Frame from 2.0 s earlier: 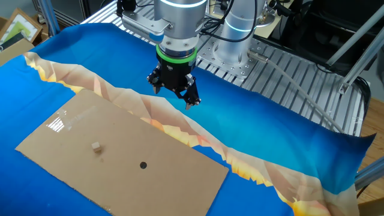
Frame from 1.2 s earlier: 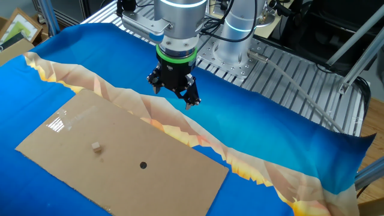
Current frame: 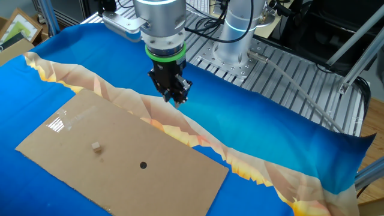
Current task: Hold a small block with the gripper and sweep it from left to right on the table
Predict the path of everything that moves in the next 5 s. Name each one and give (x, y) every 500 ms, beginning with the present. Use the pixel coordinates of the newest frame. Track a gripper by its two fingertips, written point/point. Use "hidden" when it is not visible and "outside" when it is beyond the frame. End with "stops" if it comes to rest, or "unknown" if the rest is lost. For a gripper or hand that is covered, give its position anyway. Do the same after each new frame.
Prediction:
robot gripper: (166, 101)/(176, 108) (166, 101)/(176, 108) (169, 103)/(175, 105) (172, 105)/(175, 103) (170, 106)/(173, 103) (162, 108)/(166, 104) (151, 111)/(155, 106) (141, 115)/(145, 109) (134, 117)/(140, 110) stops

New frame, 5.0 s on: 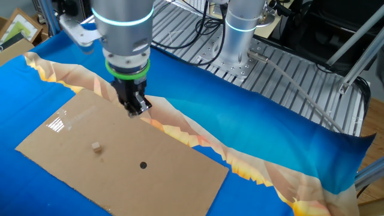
robot gripper: (131, 118)/(139, 110) (131, 118)/(138, 110) (131, 118)/(138, 111) (132, 118)/(138, 111) (120, 122)/(126, 114) (100, 128)/(105, 120) (89, 132)/(94, 123) (83, 133)/(90, 124) (86, 137)/(92, 128) stops

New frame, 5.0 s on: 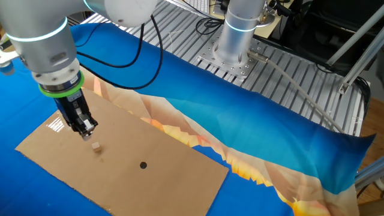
robot gripper: (86, 140)/(93, 131) (88, 139)/(94, 130) (87, 140)/(93, 131) (87, 140)/(93, 131) (87, 140)/(93, 131) (93, 140)/(98, 132) (94, 146)/(99, 137) (96, 147)/(101, 139) (95, 149)/(100, 141) stops

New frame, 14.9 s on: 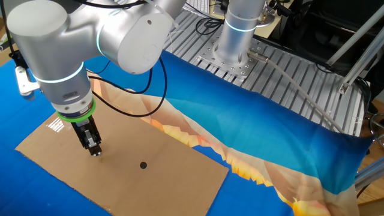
small wooden block: (98, 152) (98, 153) (98, 153) (98, 153) (98, 153) (98, 153) (98, 153) (98, 153) (101, 154) (105, 155) (109, 156)
robot gripper: (97, 156)/(99, 151) (97, 157)/(99, 151) (97, 156)/(99, 151) (97, 156)/(99, 151) (97, 156)/(99, 151) (97, 156)/(99, 151) (97, 155)/(100, 151) (97, 155)/(100, 151) (100, 157)/(102, 152) (105, 158)/(107, 153) (108, 159)/(110, 153)

